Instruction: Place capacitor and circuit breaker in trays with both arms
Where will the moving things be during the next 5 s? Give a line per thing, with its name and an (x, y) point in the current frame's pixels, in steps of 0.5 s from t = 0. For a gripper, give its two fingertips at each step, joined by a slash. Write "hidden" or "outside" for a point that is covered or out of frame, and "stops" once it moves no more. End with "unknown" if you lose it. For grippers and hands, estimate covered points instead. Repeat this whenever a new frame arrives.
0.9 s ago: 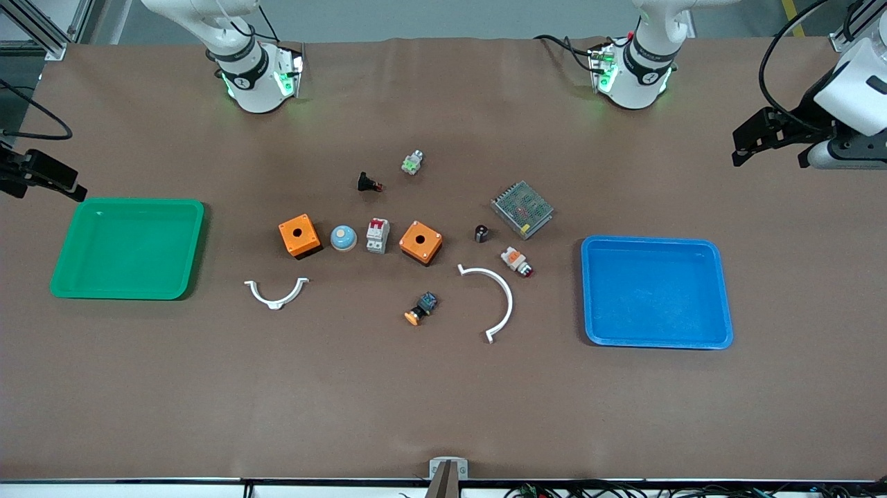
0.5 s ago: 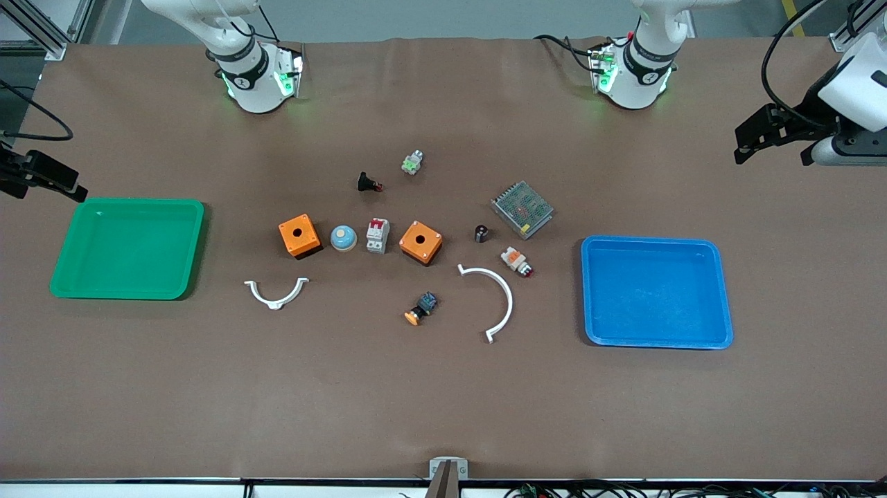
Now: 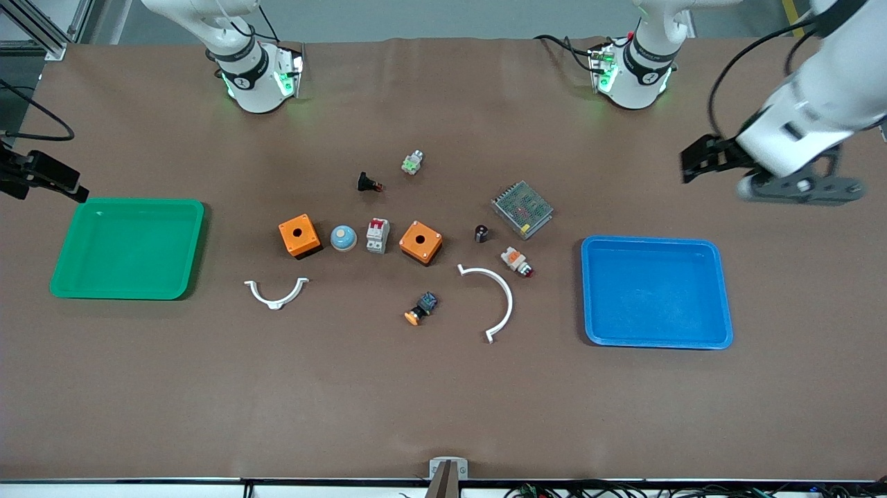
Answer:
small black cylindrical capacitor: (481, 234) (481, 234) (481, 234) hidden hidden hidden hidden hidden hidden hidden (665, 282)
white and red circuit breaker: (377, 235) (377, 235) (377, 235) (377, 235) (377, 235) (377, 235) (376, 235) (369, 233) (361, 232) (318, 222) (198, 220)
robot's left gripper: (681, 181)/(738, 184) (560, 219)/(608, 219) (497, 240)/(530, 237) (464, 237)/(490, 231) (471, 235)/(489, 231) (477, 243)/(489, 239) (569, 267)/(582, 261) (655, 279)/(668, 274) (660, 282)/(672, 278) (653, 292)/(683, 283) (700, 289)/(745, 282)
robot's right gripper: (30, 195)/(85, 198) (106, 215)/(160, 211) (240, 227)/(284, 226) (316, 221)/(356, 224) (338, 234)/(376, 237) (349, 233)/(385, 235) (355, 231)/(391, 234) (363, 232)/(386, 233) (366, 232)/(382, 233) (311, 215)/(328, 219) (178, 215)/(196, 218)

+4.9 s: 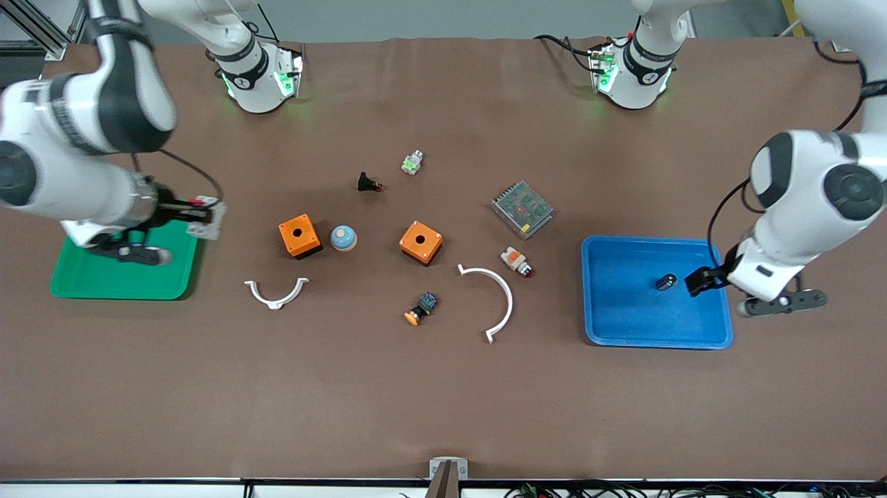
white and red circuit breaker: (206, 219) (127, 229) (119, 240) (112, 251) (120, 254) stops
robot's left gripper: (694, 292)/(738, 286) (740, 253)/(797, 248) (755, 197)/(818, 197) (750, 175)/(811, 174) (736, 172)/(796, 171) (738, 169)/(798, 168) (739, 169)/(799, 167) (740, 169)/(800, 167) (741, 164)/(801, 162) stops
robot's right gripper: (191, 214)/(209, 217) (110, 229)/(127, 230) (90, 237)/(106, 238) (90, 251)/(106, 252) (106, 251)/(121, 252) (107, 249)/(128, 251) (74, 238)/(114, 239) (92, 208)/(138, 215) (90, 186)/(137, 193) (51, 190)/(102, 197) (35, 217)/(88, 225)

